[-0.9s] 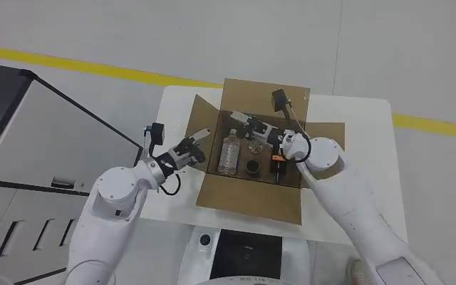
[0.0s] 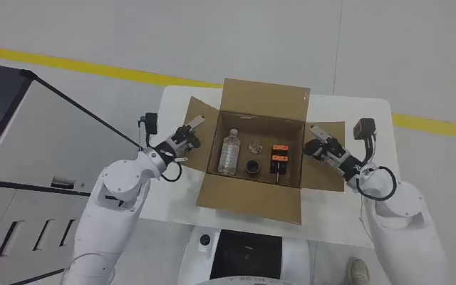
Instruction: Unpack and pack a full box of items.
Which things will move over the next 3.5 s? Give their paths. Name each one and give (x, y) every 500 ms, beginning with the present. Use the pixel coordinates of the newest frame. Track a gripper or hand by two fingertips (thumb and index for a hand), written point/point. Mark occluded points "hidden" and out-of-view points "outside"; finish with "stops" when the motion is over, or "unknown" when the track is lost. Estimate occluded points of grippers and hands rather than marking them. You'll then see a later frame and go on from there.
robot's left gripper: (196, 138)/(202, 115) (187, 149)/(199, 128) (199, 154)/(211, 133) (206, 154)/(216, 132) (198, 131)/(193, 102) (174, 120)/(162, 91) stops
robot's right gripper: (313, 125)/(307, 144) (329, 129)/(322, 153) (317, 132)/(311, 157) (318, 132)/(312, 157) (317, 108)/(309, 131) (243, 104)/(259, 128) (244, 104)/(259, 128) (226, 122)/(248, 143)

